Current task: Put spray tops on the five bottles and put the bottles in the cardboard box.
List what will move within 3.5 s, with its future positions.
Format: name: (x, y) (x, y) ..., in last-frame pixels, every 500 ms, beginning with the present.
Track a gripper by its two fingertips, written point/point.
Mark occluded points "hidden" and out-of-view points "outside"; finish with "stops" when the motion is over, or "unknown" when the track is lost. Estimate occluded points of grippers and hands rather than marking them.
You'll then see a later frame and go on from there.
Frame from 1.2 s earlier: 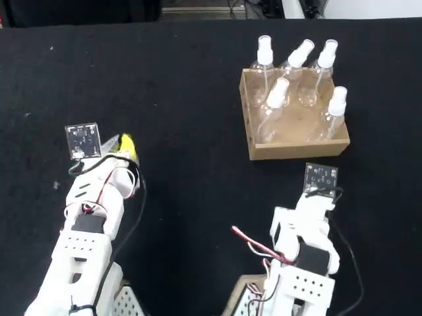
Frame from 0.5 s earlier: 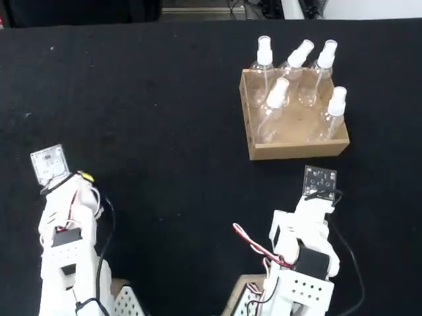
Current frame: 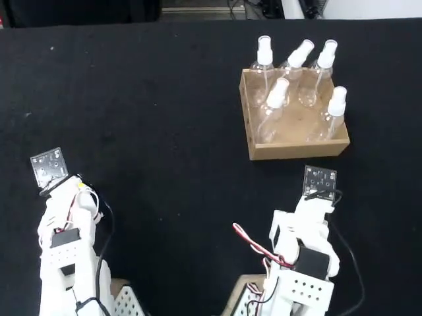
left gripper: (73, 184)/(77, 182) (73, 188)/(78, 186) (76, 208)/(81, 206) (77, 213)/(82, 211) stops

